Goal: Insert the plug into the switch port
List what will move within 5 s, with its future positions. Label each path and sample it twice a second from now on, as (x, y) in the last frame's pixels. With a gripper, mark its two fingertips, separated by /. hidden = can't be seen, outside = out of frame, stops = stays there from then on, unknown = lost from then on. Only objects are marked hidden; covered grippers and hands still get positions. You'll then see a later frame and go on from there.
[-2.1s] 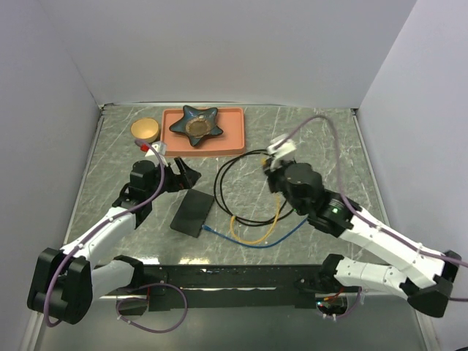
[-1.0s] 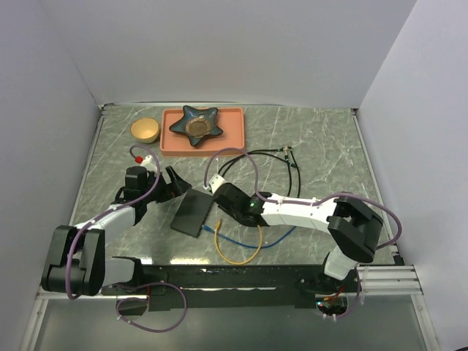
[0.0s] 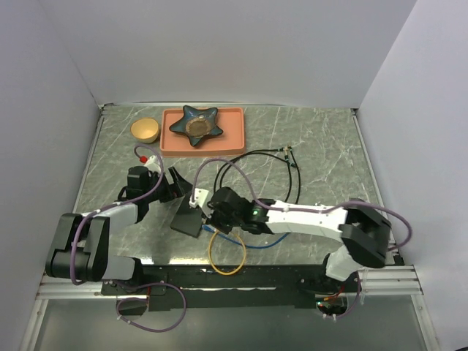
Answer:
yellow network cable: (227, 249) (226, 245) (225, 246) (222, 249) (220, 240) (219, 234) (213, 244) (212, 240) (220, 240) (220, 246) (221, 257)
blue network cable: (267, 230) (267, 230) (263, 231) (257, 231) (258, 223) (264, 211) (264, 211) (264, 211) (264, 212) (262, 215) (258, 220)
robot's right gripper: (213, 223)/(213, 223) (220, 216)/(220, 216) (220, 217)/(220, 217) (216, 225)/(216, 225) (214, 211)/(214, 211) (209, 187)/(209, 187) (188, 206)/(188, 206) (208, 202)/(208, 202) (221, 208)/(221, 208) (216, 217)/(216, 217) (215, 227)/(215, 227)

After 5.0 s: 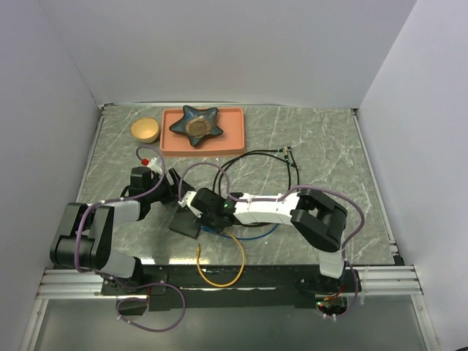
black network switch: (190, 214) (190, 214) (190, 214) (190, 214) (190, 214) (189, 214) (188, 212) (187, 212) (186, 209) (184, 206) (183, 204)
yellow network cable: (221, 257) (220, 256) (219, 256) (219, 257) (218, 257) (216, 257) (213, 257) (209, 257) (204, 256) (200, 253) (197, 249)
robot's right gripper: (215, 226)/(215, 226) (217, 223)/(217, 223) (215, 223)/(215, 223) (214, 224)/(214, 224) (213, 224)/(213, 224) (211, 223)/(211, 223) (208, 224)/(208, 224) (207, 223)/(207, 223) (205, 222)/(205, 222) (201, 218)/(201, 218) (200, 216)/(200, 216)

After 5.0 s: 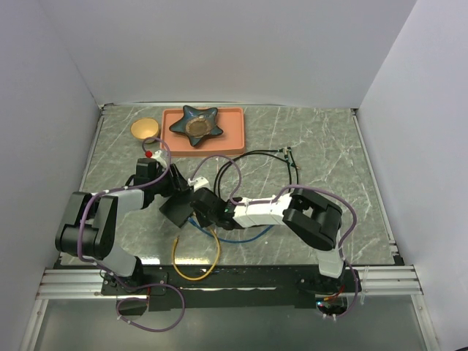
yellow network cable: (197, 249) (201, 248) (206, 246) stops
black cable: (255, 186) (255, 186) (255, 186) (255, 186) (255, 186) (255, 186) (259, 188) (262, 193) (265, 200) stops
robot's left gripper: (181, 189)/(191, 186) (176, 195)/(192, 188) (160, 190)/(178, 182) (146, 178)/(165, 170) (143, 179)/(162, 169) (149, 183)/(168, 173) (150, 183)/(169, 174) (152, 183)/(171, 174) (156, 182)/(174, 174) stops
robot's right gripper: (200, 216)/(200, 216) (202, 214)/(208, 211) (204, 210)/(223, 200) (220, 201)/(242, 192) (223, 207)/(244, 198) (219, 211)/(233, 203) (227, 202)/(227, 202) (251, 165)/(251, 165) (243, 227)/(243, 226) (235, 199)/(256, 188) (244, 178)/(266, 179)

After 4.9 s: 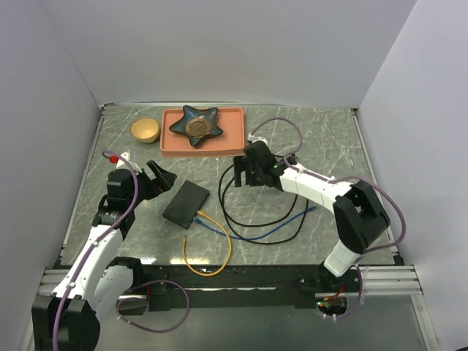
black cable: (265, 202) (265, 202) (266, 200) (266, 193) (268, 198) (274, 205) (277, 209) (272, 213) (270, 213) (270, 213) (276, 211)
robot's left gripper: (156, 184)/(175, 175) (159, 185)/(177, 177) (158, 186)/(177, 177) (159, 186)/(177, 178) (164, 183)/(181, 176) stops
robot's right gripper: (237, 182)/(259, 180) (264, 172)/(283, 179) (268, 155)/(287, 163) (264, 148)/(283, 152) (263, 153)/(268, 153) (263, 159)/(264, 159) (245, 149)/(245, 149) (217, 190)/(217, 190) (222, 168)/(239, 164) (236, 171)/(251, 171) (240, 166)/(243, 166)

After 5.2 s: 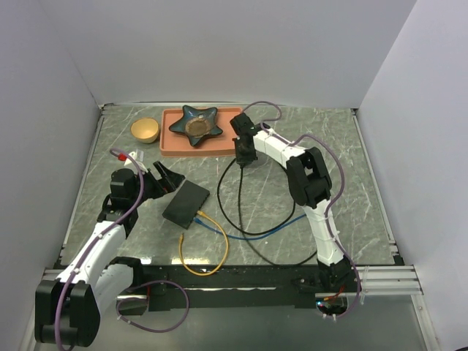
black cable: (279, 211) (292, 198) (282, 208) (279, 208) (277, 209) (276, 210) (274, 210) (272, 209) (272, 209) (271, 211) (284, 208)
robot's left gripper: (166, 182)/(183, 176) (166, 182)/(183, 176) (173, 181)/(187, 176) (183, 180)/(193, 177) (194, 178)/(196, 178) (195, 176)/(196, 176) (191, 173)/(192, 174) (190, 173)/(191, 174) (189, 173)/(190, 173) (185, 173)/(192, 174) (174, 172)/(187, 170)
robot's right gripper: (242, 167)/(242, 167) (242, 156)/(242, 156) (213, 193)/(213, 193) (204, 193)/(204, 193) (198, 197)/(198, 197) (196, 199)/(204, 189) (196, 191)/(200, 183) (186, 195)/(188, 191) (186, 190)/(186, 190) (190, 188)/(190, 188) (218, 188)/(218, 188)

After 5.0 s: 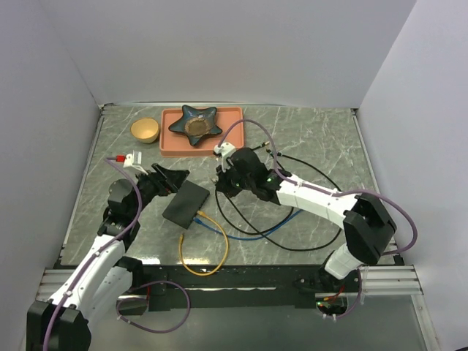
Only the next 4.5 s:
robot's left gripper: (174, 172)/(187, 170) (168, 180)/(182, 174) (169, 185)/(182, 178) (170, 190)/(183, 182) (172, 192)/(183, 185) (174, 193)/(184, 186) (174, 193)/(184, 186) (176, 195)/(186, 188) stops
robot's right gripper: (218, 188)/(218, 188) (222, 201)/(222, 201) (220, 206)/(220, 206) (213, 207)/(213, 207) (213, 209)/(213, 209) (213, 213)/(213, 213) (213, 212)/(213, 212) stops

